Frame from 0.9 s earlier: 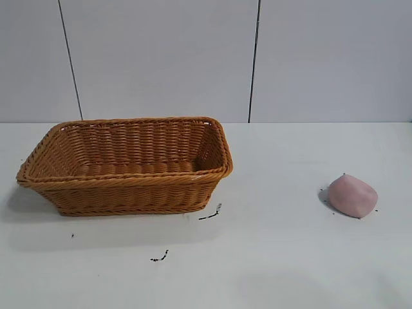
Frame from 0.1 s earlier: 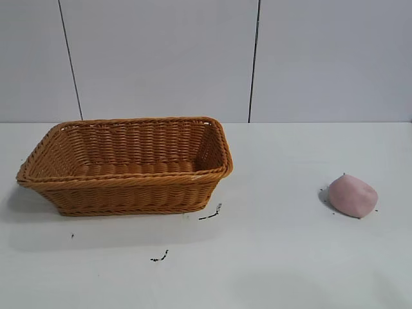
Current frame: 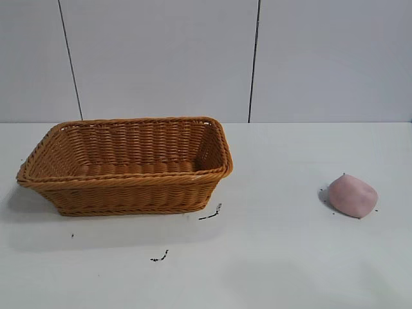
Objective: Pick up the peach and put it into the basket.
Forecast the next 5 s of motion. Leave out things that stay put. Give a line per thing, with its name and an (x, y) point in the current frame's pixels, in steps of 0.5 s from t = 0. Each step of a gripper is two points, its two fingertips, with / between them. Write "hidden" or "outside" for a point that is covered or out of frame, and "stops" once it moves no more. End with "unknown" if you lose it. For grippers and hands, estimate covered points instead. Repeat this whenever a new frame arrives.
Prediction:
pink peach: (353, 196) (353, 196) (353, 196) (353, 196) (354, 195) (356, 193) (353, 190) (284, 172) (215, 153) (148, 137) (146, 157)
black robot gripper: outside outside (349, 160)/(411, 160) (340, 171)/(403, 172) (339, 181)/(392, 179) (346, 185)/(383, 180) (346, 188)/(369, 179) (278, 171)/(299, 161) (209, 153)/(228, 142) (144, 135)/(161, 124) (144, 108)/(182, 99)

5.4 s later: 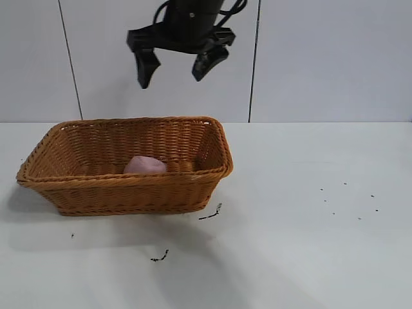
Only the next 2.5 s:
black robot gripper: (144, 88)/(198, 81) (268, 83)/(319, 82) (315, 71)/(370, 74) (373, 55)/(404, 59) outside outside

